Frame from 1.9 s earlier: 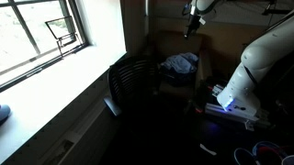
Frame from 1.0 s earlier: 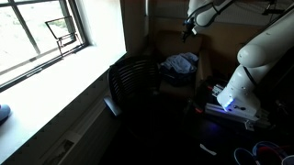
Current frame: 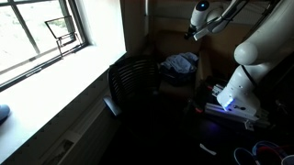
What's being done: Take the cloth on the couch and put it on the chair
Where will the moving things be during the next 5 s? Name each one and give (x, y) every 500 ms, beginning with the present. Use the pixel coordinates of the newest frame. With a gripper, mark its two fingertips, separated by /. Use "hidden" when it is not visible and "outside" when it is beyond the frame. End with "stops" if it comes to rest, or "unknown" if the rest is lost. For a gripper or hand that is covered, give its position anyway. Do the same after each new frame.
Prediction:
light blue cloth: (181, 63) (181, 63) (181, 63) (181, 63) (181, 63) (181, 63) (181, 63) (181, 63) (181, 63) (180, 63) (181, 53)
black robot gripper: (185, 37)/(187, 39) (188, 49)/(192, 52) (186, 57)/(191, 60) (186, 62)/(192, 65) (186, 64)/(192, 67) (186, 65)/(192, 68) (187, 67)/(192, 70) (185, 67)/(190, 70) (187, 68)/(188, 69) (187, 60)/(188, 61) (186, 33)/(187, 34)

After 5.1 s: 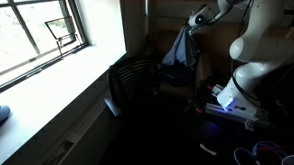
light blue cloth: (181, 49) (176, 38) (171, 27) (168, 19) (169, 20) (156, 21) (139, 25) (140, 52) (136, 60) (140, 94) (146, 108)
black robot gripper: (185, 25)/(187, 26) outside outside outside outside outside outside outside (136, 12)/(137, 14) (142, 51)/(144, 52) (145, 66)/(148, 68)

